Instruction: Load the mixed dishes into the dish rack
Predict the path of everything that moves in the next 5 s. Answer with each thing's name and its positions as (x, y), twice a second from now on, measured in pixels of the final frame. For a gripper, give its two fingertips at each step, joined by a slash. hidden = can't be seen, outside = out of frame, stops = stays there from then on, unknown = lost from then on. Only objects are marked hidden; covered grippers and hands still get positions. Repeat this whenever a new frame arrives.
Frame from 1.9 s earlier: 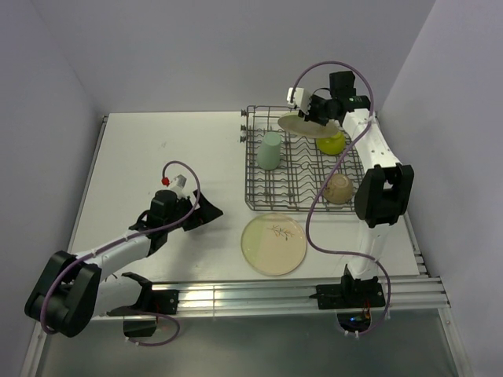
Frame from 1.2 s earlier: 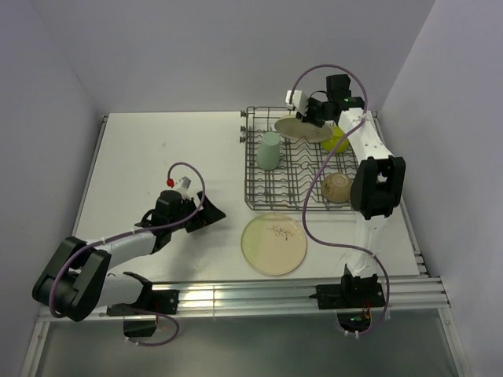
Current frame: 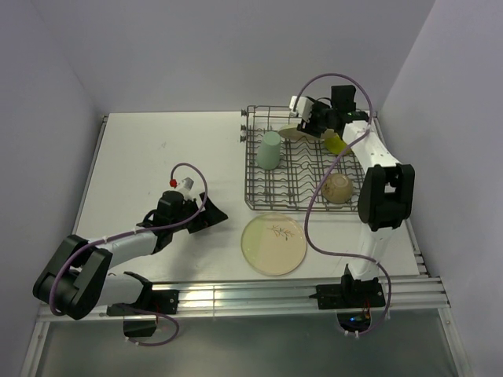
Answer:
cream and green plate with twig pattern: (273, 243) (273, 243) (273, 243) (273, 243) (273, 243) (278, 242) (286, 249) (277, 256) (257, 257) (248, 252) (247, 252)
robot's left gripper: (210, 222)/(226, 216) (211, 223)/(228, 217) (212, 225)/(228, 218) (231, 233)/(248, 230) (225, 258)/(243, 254) (249, 258)/(264, 254) (255, 258)/(256, 257) (246, 260)/(247, 260) (221, 262)/(221, 262) (216, 251)/(216, 251) (214, 252)/(214, 252)
robot's right gripper: (303, 128)/(308, 112) (302, 129)/(306, 112) (288, 132)/(291, 114) (272, 63)/(295, 40) (282, 151)/(302, 138) (285, 203)/(302, 199) (292, 207)/(310, 206) (269, 235)/(293, 236) (273, 241)/(296, 245) (266, 259)/(284, 265) (244, 274)/(269, 263)

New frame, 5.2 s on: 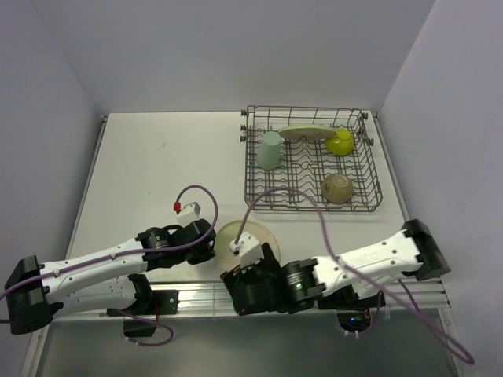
cream and green plate with twig pattern: (247, 252) (247, 251) (247, 251) (247, 251) (252, 248) (257, 247) (239, 256) (263, 183) (309, 137) (315, 153) (307, 159)
robot's left gripper: (213, 252)/(214, 252) (214, 251)/(214, 251) (215, 251)/(215, 251) (216, 252)/(216, 252) (223, 245)/(223, 245) (205, 246)/(228, 237) (189, 236)/(212, 224) (189, 242)/(212, 231) (192, 243)/(214, 231) (198, 245)/(220, 234) (203, 245)/(224, 235)
robot's right gripper: (233, 286)/(258, 267) (234, 290)/(252, 268) (230, 290)/(246, 269) (230, 278)/(246, 262) (241, 261)/(242, 260) (245, 262)/(248, 260) (231, 268)/(235, 266) (263, 185)/(267, 185) (316, 127)/(318, 130) (328, 148)/(329, 151) (326, 152)/(326, 156)

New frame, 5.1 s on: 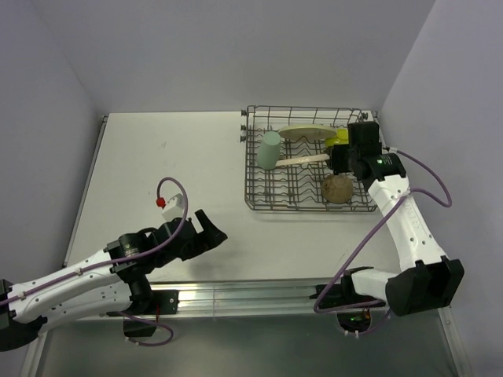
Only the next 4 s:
robot's left gripper: (204, 245)/(225, 235) (211, 246)/(233, 237) (210, 242)/(233, 235) (209, 241)/(233, 234) (210, 242)/(233, 234) (209, 241)/(232, 233) (210, 241)/(232, 233) (211, 239)/(234, 231) (206, 226)/(229, 217)
robot's right gripper: (326, 152)/(326, 156) (332, 154)/(332, 157) (332, 151)/(332, 155) (330, 152)/(330, 156) (323, 153)/(323, 156) (317, 138)/(320, 157) (322, 144)/(325, 164) (322, 159)/(328, 182) (307, 170)/(323, 191)

